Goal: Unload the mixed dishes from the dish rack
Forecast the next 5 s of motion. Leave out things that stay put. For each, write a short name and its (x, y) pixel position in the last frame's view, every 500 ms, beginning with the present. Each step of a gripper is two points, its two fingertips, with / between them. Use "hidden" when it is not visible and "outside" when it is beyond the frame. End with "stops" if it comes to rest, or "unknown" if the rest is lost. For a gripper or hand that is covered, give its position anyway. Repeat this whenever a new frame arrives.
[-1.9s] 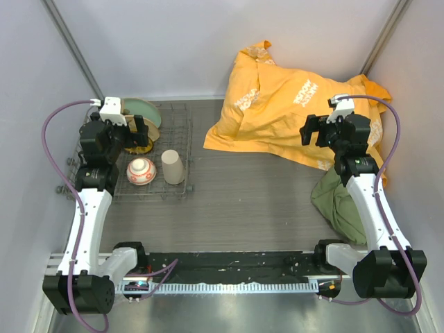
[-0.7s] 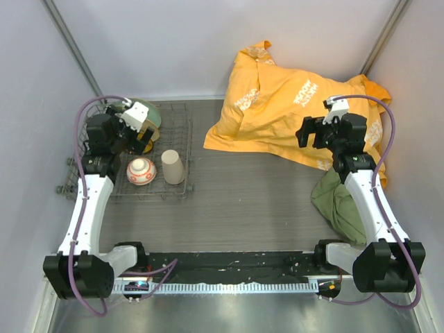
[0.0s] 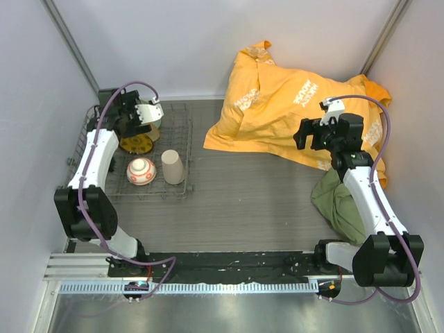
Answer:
cream plate with bird pattern: (137, 129) (137, 129) (137, 129) (138, 128) (138, 126) (138, 125) (138, 121) (140, 113) (151, 109) (183, 116) (204, 129)
robot's left gripper: (124, 103)/(133, 126) (123, 107)/(129, 125) (125, 116)/(127, 122) (124, 119)/(125, 121) (123, 118)/(124, 121) (123, 119)/(123, 122) (120, 113)/(121, 115) (118, 108)/(120, 110) (121, 103)/(124, 105) (164, 118)/(165, 119) (185, 130)/(187, 131)
robot's right gripper: (295, 136)/(319, 132) (295, 137)/(318, 133) (295, 137)/(318, 133) (295, 138)/(318, 134) (295, 138)/(318, 134) (295, 138)/(318, 134) (295, 138)/(318, 134) (294, 138)/(318, 134) (289, 136)/(311, 132) (259, 132)/(275, 119) (236, 133)/(249, 118)

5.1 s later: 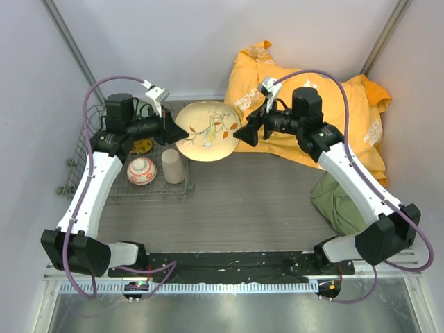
cream plate with bird pattern: (207, 131) (213, 132) (236, 141) (266, 164) (282, 190) (281, 195) stops
robot's left gripper: (187, 132)/(188, 133) (192, 133)/(193, 134) (185, 122)/(200, 134) (179, 123)/(195, 138) (179, 131)/(195, 145) (179, 132)/(195, 146) (176, 134)/(193, 147) (167, 135)/(186, 151) (153, 117)/(171, 137) (151, 89)/(158, 113) (151, 87)/(151, 110)
robot's right gripper: (234, 134)/(246, 119) (228, 131)/(229, 130) (249, 141)/(251, 139) (288, 156)/(290, 156) (294, 189)/(295, 188) (293, 192)/(293, 191) (292, 191)/(294, 190) (293, 191)/(300, 188) (300, 181)/(313, 172) stops

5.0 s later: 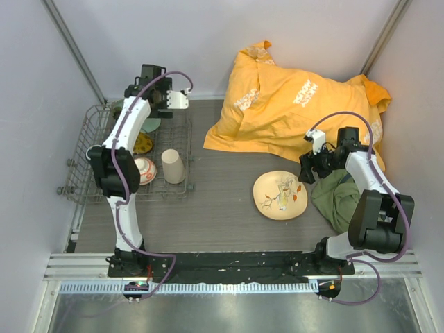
green plate with flower: (137, 116) (137, 116) (137, 116) (137, 116) (137, 115) (136, 111) (140, 100) (153, 87) (176, 107) (199, 129) (209, 139)
robot's left gripper: (151, 87)/(152, 111) (147, 87)/(143, 109) (146, 95)/(140, 113) (144, 104)/(142, 110) (143, 104)/(141, 109) (142, 102)/(141, 106) (140, 89)/(139, 92) (138, 77)/(139, 82) (160, 99)/(162, 103) (183, 122)/(185, 125) (194, 134)/(196, 137)
robot's right gripper: (299, 179)/(313, 170) (298, 181)/(311, 171) (297, 181)/(310, 172) (296, 185)/(308, 177) (296, 187)/(308, 179) (295, 189)/(307, 181) (295, 189)/(307, 181) (292, 178)/(304, 168) (257, 147)/(270, 130) (236, 148)/(248, 129) (229, 148)/(240, 129)

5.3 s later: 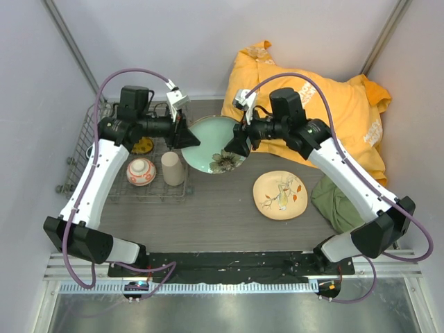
green plate with flower: (214, 144) (220, 150) (260, 158) (284, 173) (286, 184) (286, 186) (287, 187) (289, 188) (286, 192) (281, 194) (281, 194)
robot's left gripper: (199, 139)/(201, 142) (201, 134)/(204, 140) (182, 116)/(196, 140) (184, 135)/(198, 154) (185, 140)/(198, 158) (185, 141)/(198, 158) (185, 142)/(198, 160) (184, 143)/(197, 161) (182, 144)/(195, 162) (174, 141)/(189, 159) (155, 130)/(170, 151)
robot's right gripper: (225, 148)/(232, 134) (228, 146)/(230, 142) (272, 152)/(275, 150) (295, 173)/(297, 172) (294, 184)/(296, 183) (294, 185)/(296, 184) (294, 187)/(299, 186) (297, 189)/(306, 186) (299, 192)/(310, 188) (299, 190)/(311, 185) (298, 182)/(314, 173)

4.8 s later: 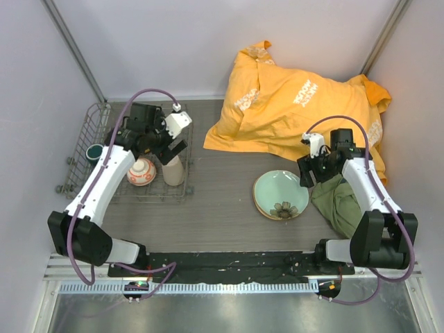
beige cup: (173, 169) (173, 169) (173, 169) (173, 169) (173, 167) (170, 155) (197, 142) (215, 120) (216, 119) (219, 124) (219, 130)
robot's left gripper: (159, 135)/(175, 155) (156, 129)/(170, 150) (166, 146)/(177, 165) (168, 154)/(178, 172) (171, 157)/(177, 169) (165, 143)/(173, 156) (185, 131)/(193, 142) (205, 112)/(206, 117) (206, 111)/(204, 117) (208, 118)/(206, 123) (209, 123)/(207, 127)
robot's right gripper: (301, 184)/(316, 177) (293, 182)/(310, 171) (292, 185)/(309, 175) (292, 187)/(309, 176) (292, 187)/(309, 176) (290, 184)/(307, 174) (263, 150)/(276, 140) (247, 136)/(256, 125) (243, 131)/(252, 120) (232, 128)/(240, 117) (227, 124)/(228, 124)

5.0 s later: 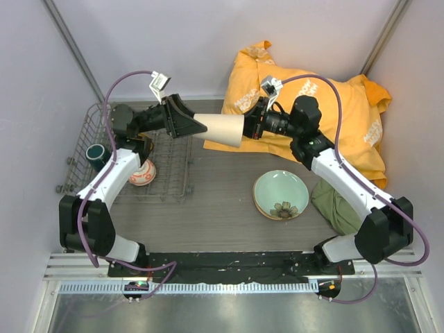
beige cup: (219, 129) (219, 134) (231, 137) (236, 153) (237, 166) stops
robot's left gripper: (209, 122)/(207, 127) (201, 121)/(201, 128) (167, 124)/(180, 135) (154, 148)/(170, 160) (152, 154)/(168, 167) (152, 156)/(168, 169) (151, 157)/(167, 170) (137, 151)/(156, 165) (128, 158)/(147, 169) (129, 161)/(147, 171) (133, 163)/(146, 169)
robot's right gripper: (227, 124)/(228, 123) (230, 128)/(231, 127) (244, 133)/(245, 132) (248, 152)/(249, 151) (246, 162)/(247, 161) (245, 168)/(248, 166) (242, 169)/(250, 160) (238, 156)/(251, 142) (242, 152)/(256, 138) (244, 159)/(258, 145) (245, 162)/(259, 147)

